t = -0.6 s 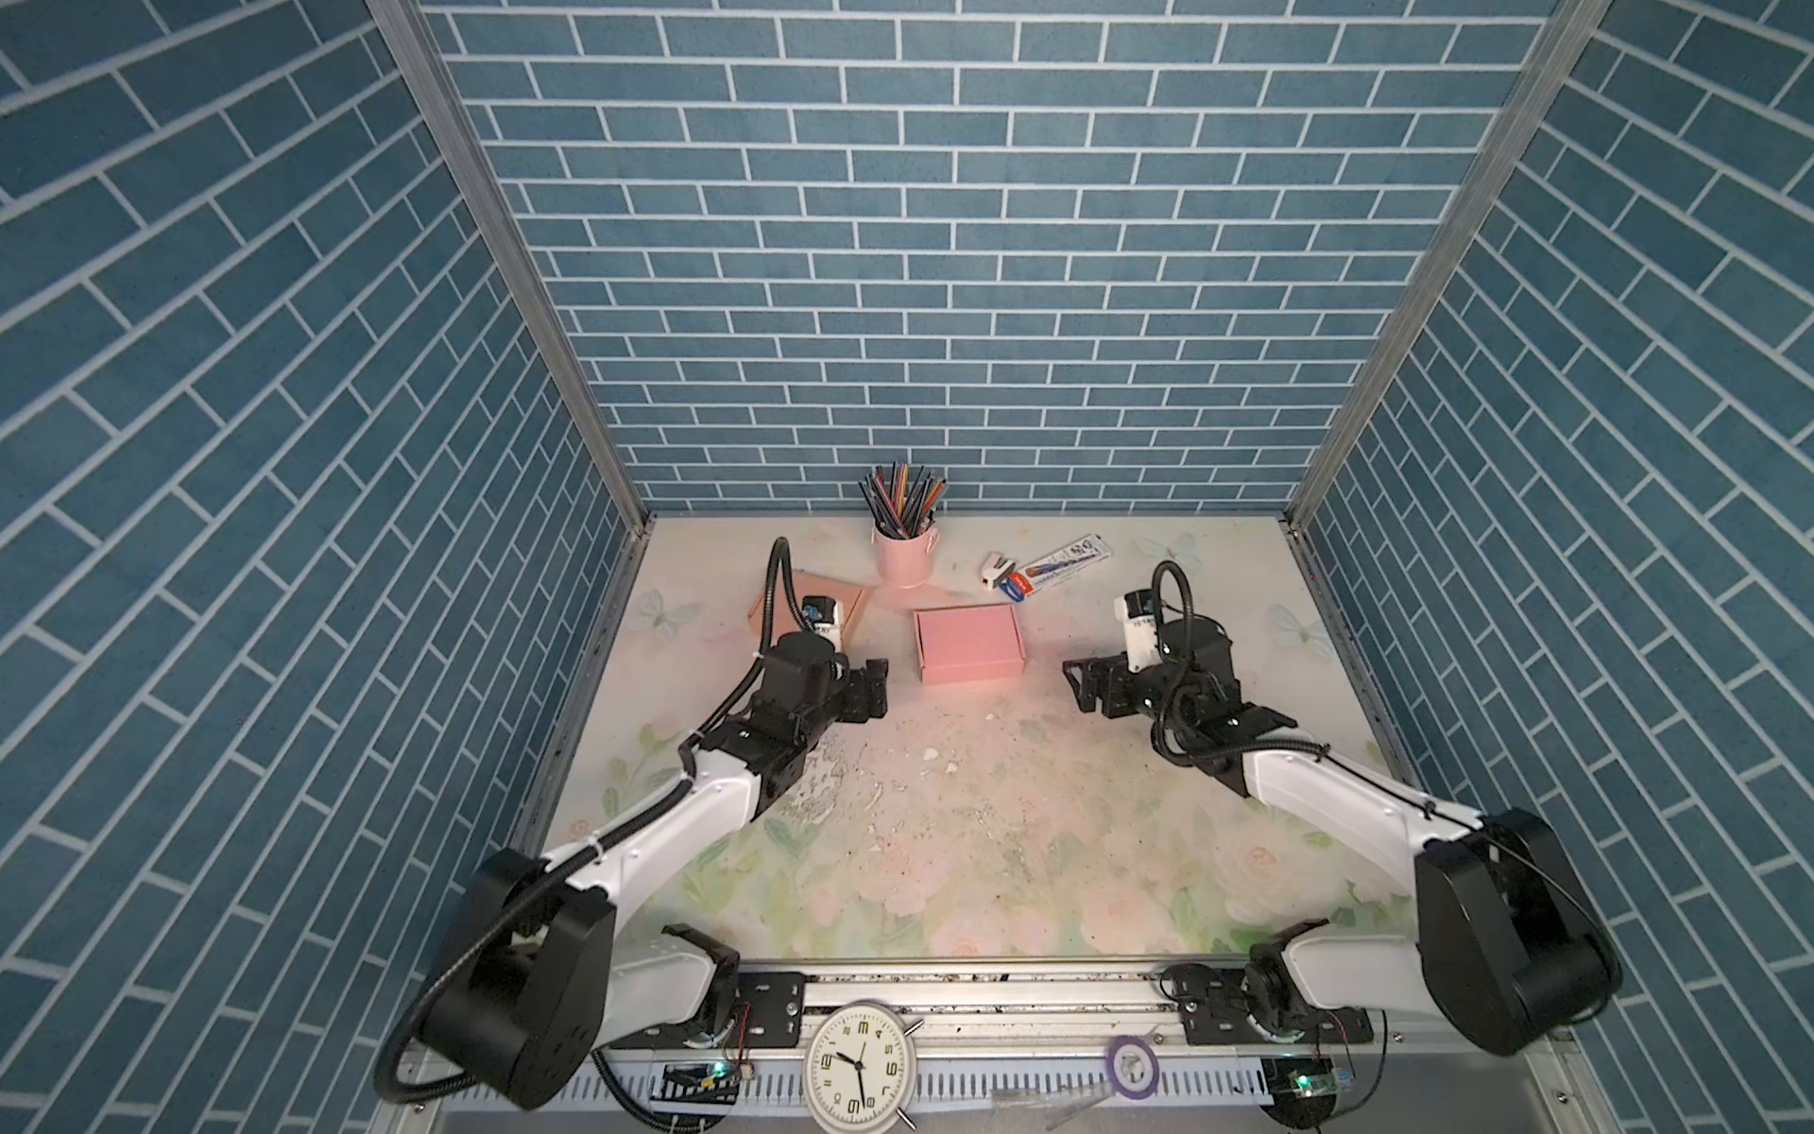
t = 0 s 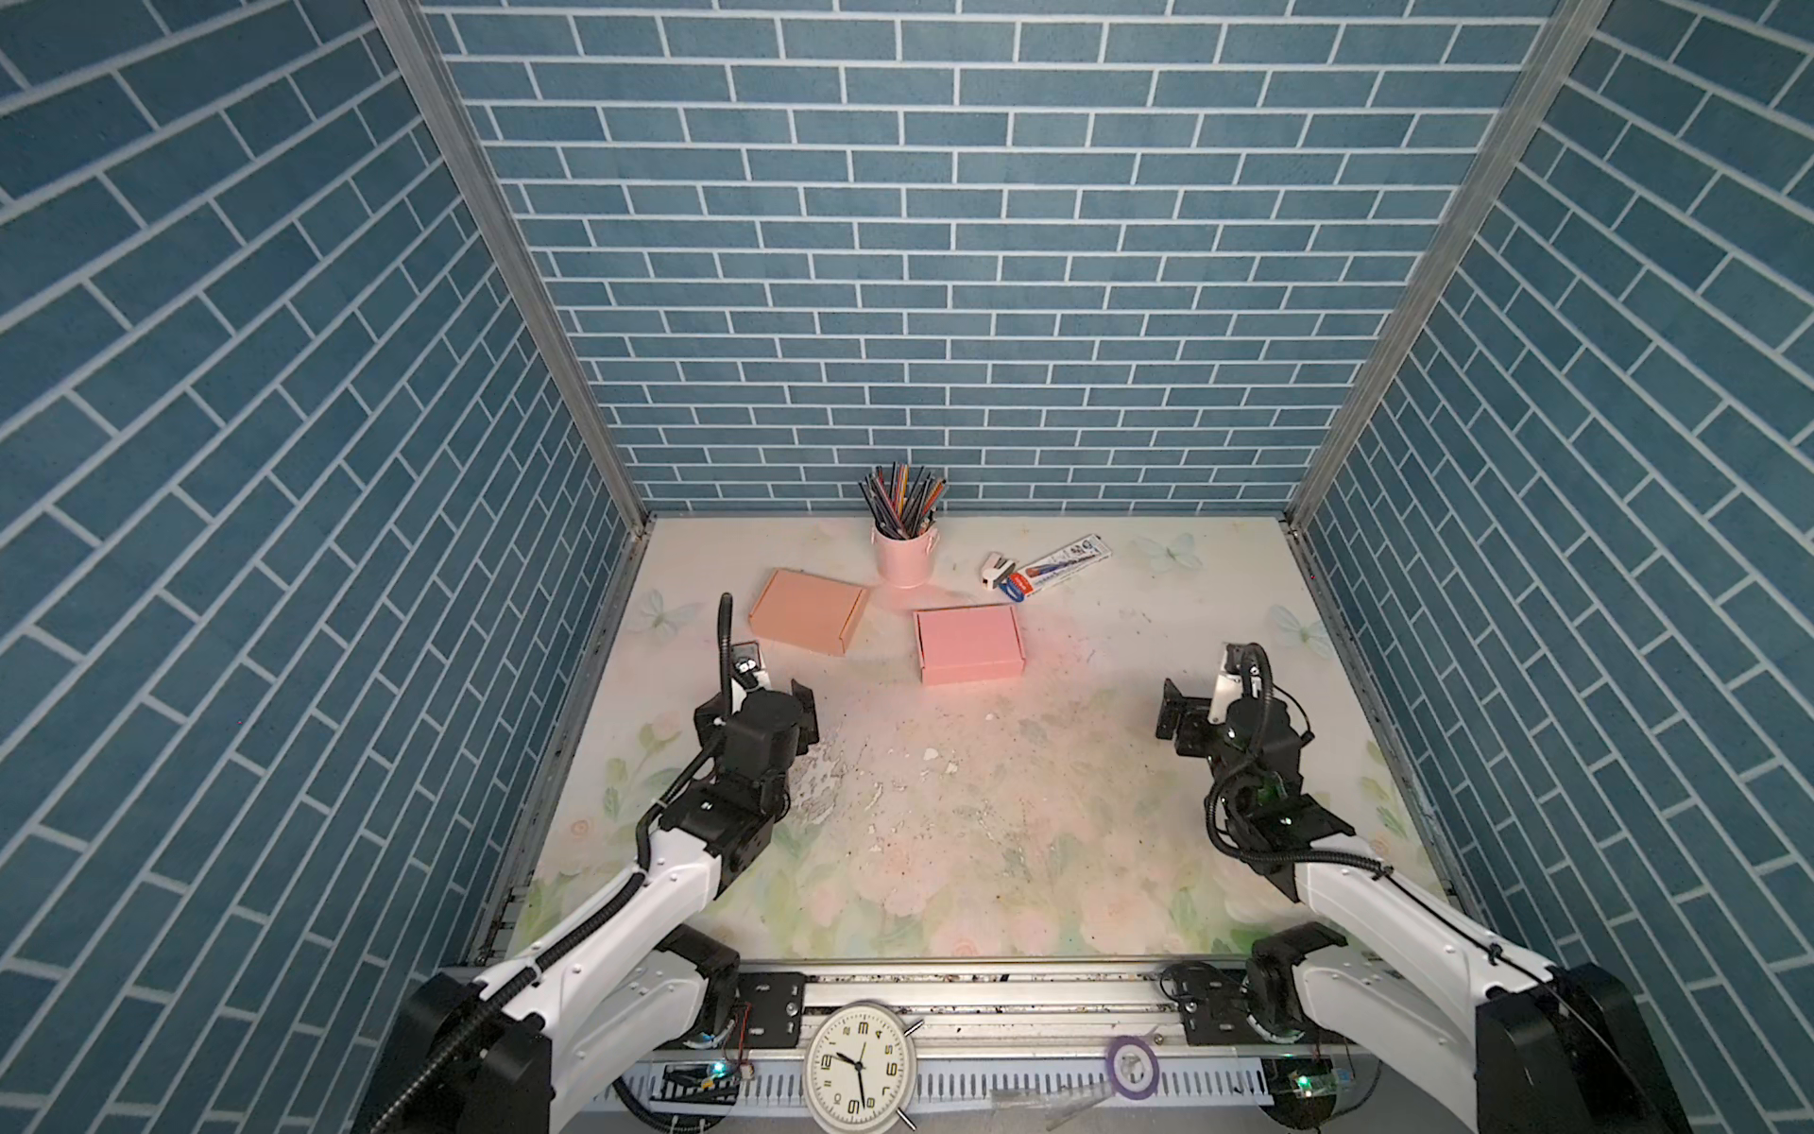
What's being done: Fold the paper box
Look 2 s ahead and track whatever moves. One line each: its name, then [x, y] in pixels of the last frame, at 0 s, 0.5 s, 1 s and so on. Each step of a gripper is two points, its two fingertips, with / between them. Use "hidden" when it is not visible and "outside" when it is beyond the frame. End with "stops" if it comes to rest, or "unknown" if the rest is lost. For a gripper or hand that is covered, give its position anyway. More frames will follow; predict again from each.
robot's left gripper: [724, 695]/[792, 684] [699, 719]/[766, 711] [677, 703]/[744, 690] [689, 679]/[754, 669] [699, 673]/[762, 666]
robot's right gripper: [1170, 682]/[1244, 689] [1220, 690]/[1295, 706] [1216, 687]/[1290, 701] [1222, 672]/[1294, 687] [1224, 670]/[1296, 685]

